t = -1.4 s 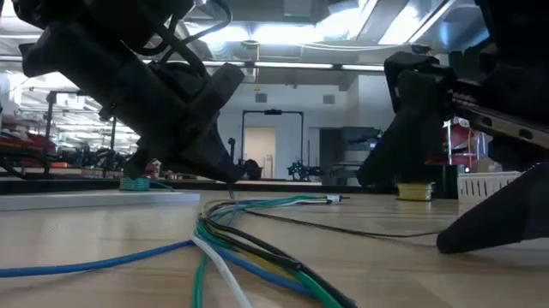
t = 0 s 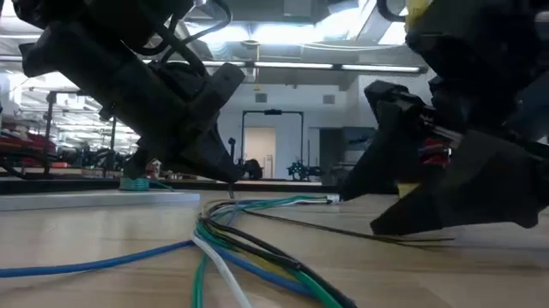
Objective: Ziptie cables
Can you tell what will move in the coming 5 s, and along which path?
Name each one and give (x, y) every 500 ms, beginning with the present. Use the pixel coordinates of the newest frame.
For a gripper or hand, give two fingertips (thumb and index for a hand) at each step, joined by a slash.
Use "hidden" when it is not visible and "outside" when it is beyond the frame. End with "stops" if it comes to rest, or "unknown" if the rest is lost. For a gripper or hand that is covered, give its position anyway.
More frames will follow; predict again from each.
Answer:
black zip tie: (278, 217) (278, 217) (278, 217) (278, 217) (278, 217) (279, 216) (276, 212) (272, 208) (270, 205) (268, 201) (268, 194)
left gripper: (235, 181)/(242, 173) (235, 181)/(242, 173) (235, 181)/(242, 173) (235, 181)/(242, 173) (236, 180)/(243, 172) (240, 177)/(246, 170) (240, 177)/(246, 170) (241, 177)/(247, 170) (243, 176)/(249, 169) (245, 175)/(252, 168) (253, 166)/(261, 159)
right gripper: (372, 228)/(342, 197) (381, 229)/(349, 201) (391, 230)/(355, 205) (421, 233)/(371, 207) (503, 237)/(407, 198) (463, 225)/(376, 174) (406, 227)/(345, 175) (360, 226)/(321, 177) (356, 216)/(329, 183) (351, 206)/(336, 188) (342, 192)/(336, 187)

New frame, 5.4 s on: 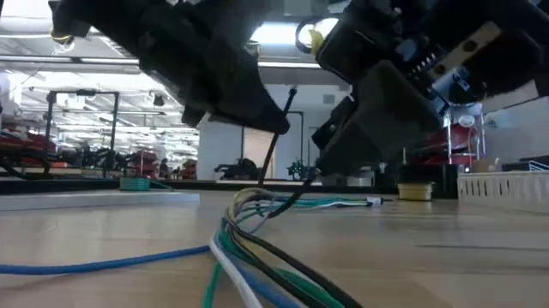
black zip tie: (275, 175) (261, 167) (253, 162) (254, 160) (255, 158) (253, 158) (250, 159) (246, 159) (243, 156) (240, 154) (237, 155)
multicoloured cable bundle: (252, 244) (241, 246) (235, 247) (235, 248) (235, 248) (235, 248) (233, 248) (226, 246) (222, 246) stops
left gripper: (282, 133)/(288, 126) (274, 138)/(280, 131) (269, 136)/(276, 129) (270, 122)/(276, 115) (271, 108)/(276, 101) (265, 118)/(270, 111) (262, 127)/(267, 120) (275, 115)/(280, 109) (271, 112)/(276, 106) (268, 109)/(273, 103) (264, 108)/(270, 102)
right gripper: (320, 170)/(316, 165) (286, 136)/(285, 131) (265, 117)/(267, 112) (265, 120)/(266, 115) (265, 123)/(266, 117) (265, 125)/(266, 119) (265, 131)/(265, 125) (259, 150)/(259, 143) (252, 144)/(252, 138) (246, 139)/(247, 133) (244, 134)/(245, 128)

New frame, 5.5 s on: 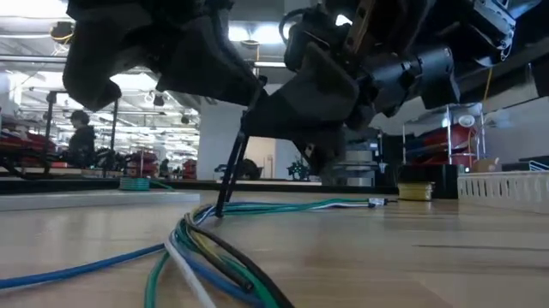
black zip tie: (235, 156) (231, 155) (234, 151) (242, 145) (244, 142) (244, 142) (245, 142) (251, 149) (250, 149) (248, 152) (243, 159)
left gripper: (260, 107)/(266, 101) (248, 113)/(254, 108) (241, 121)/(246, 116) (245, 123)/(250, 117) (247, 124)/(252, 117) (248, 125)/(253, 118) (248, 125)/(253, 118) (253, 127)/(258, 120) stops
right gripper: (243, 128)/(244, 122) (235, 117)/(236, 110) (239, 96)/(240, 97) (280, 70)/(270, 101) (315, 62)/(297, 105) (307, 67)/(302, 88) (282, 79)/(282, 89) (288, 73)/(285, 93) (311, 49)/(300, 83) (288, 38)/(270, 84) (275, 64)/(263, 98)

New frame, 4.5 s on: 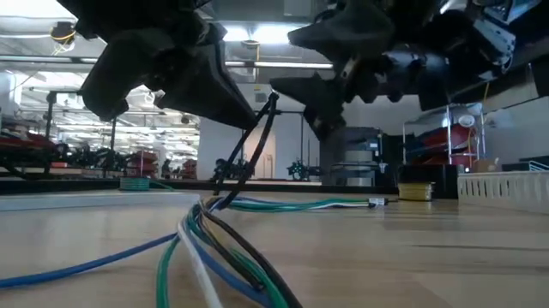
black zip tie: (249, 151) (243, 159) (244, 160) (246, 159) (245, 164) (242, 175) (239, 185) (239, 210) (239, 210) (239, 210) (241, 206)
left gripper: (252, 129)/(257, 122) (252, 130)/(257, 123) (253, 130)/(258, 123) (253, 129)/(258, 122) (251, 135)/(256, 128) (247, 146)/(252, 138) (243, 157)/(249, 148) (246, 156)/(254, 146) (260, 170)/(267, 163) (268, 196)/(277, 191) (271, 205)/(281, 200)
right gripper: (289, 37)/(270, 83) (274, 64)/(262, 98) (277, 62)/(265, 101) (278, 58)/(265, 102) (270, 57)/(260, 93) (261, 61)/(258, 82) (252, 66)/(256, 70) (316, 148)/(319, 150) (333, 175)/(337, 178) (330, 173)/(334, 176) (330, 165)/(334, 168)

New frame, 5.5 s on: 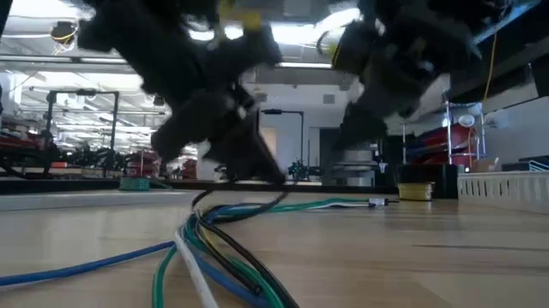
black zip tie: (245, 195) (260, 138) (259, 137) (259, 137) (257, 146) (253, 156) (255, 155) (257, 150) (259, 148) stops
multicoloured cable bundle: (223, 247) (234, 221) (234, 221) (236, 221) (239, 232) (240, 245) (240, 245) (242, 240) stops
left gripper: (277, 184)/(285, 179) (283, 120)/(288, 113) (282, 115)/(288, 109) (283, 115)/(288, 109) (278, 125)/(284, 117) (271, 135)/(277, 126) (273, 133)/(279, 124) (277, 127)/(283, 119) (279, 126)/(284, 117) (281, 125)/(286, 116) (282, 123)/(287, 115)
right gripper: (332, 146)/(335, 150) (335, 69)/(325, 99) (299, 55)/(285, 94) (291, 70)/(286, 85) (279, 72)/(282, 78) (284, 75)/(285, 82) (319, 104)/(315, 122) (334, 68)/(323, 104) (319, 63)/(306, 99) (305, 58)/(290, 95) (291, 52)/(274, 91)

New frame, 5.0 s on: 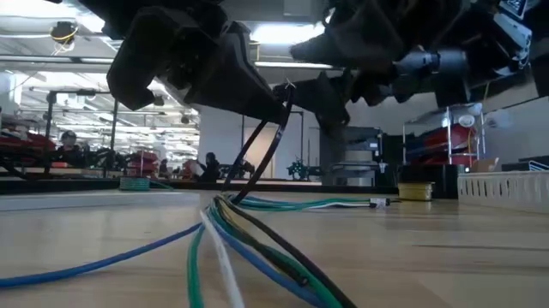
black zip tie: (261, 145) (261, 145) (261, 145) (261, 145) (260, 147) (262, 147) (263, 148) (253, 160) stops
multicoloured cable bundle: (244, 237) (244, 237) (244, 237) (244, 237) (244, 238) (249, 238) (256, 239) (250, 247) stops
left gripper: (282, 123)/(287, 115) (282, 123)/(287, 115) (282, 123)/(287, 115) (282, 123)/(287, 115) (282, 124)/(287, 115) (282, 124)/(287, 116) (278, 129)/(284, 121) (265, 146)/(271, 136) stops
right gripper: (291, 52)/(274, 91) (292, 56)/(274, 94) (293, 61)/(276, 98) (295, 62)/(280, 95) (289, 72)/(282, 89) (281, 80)/(281, 87) (278, 75)/(279, 81) (288, 51)/(289, 56) (308, 65)/(305, 77) (320, 98)/(306, 120) (311, 100)/(294, 131)
passer-by's hand: outside outside outside outside outside outside outside outside outside (45, 124)/(43, 145) (77, 127)/(74, 146)

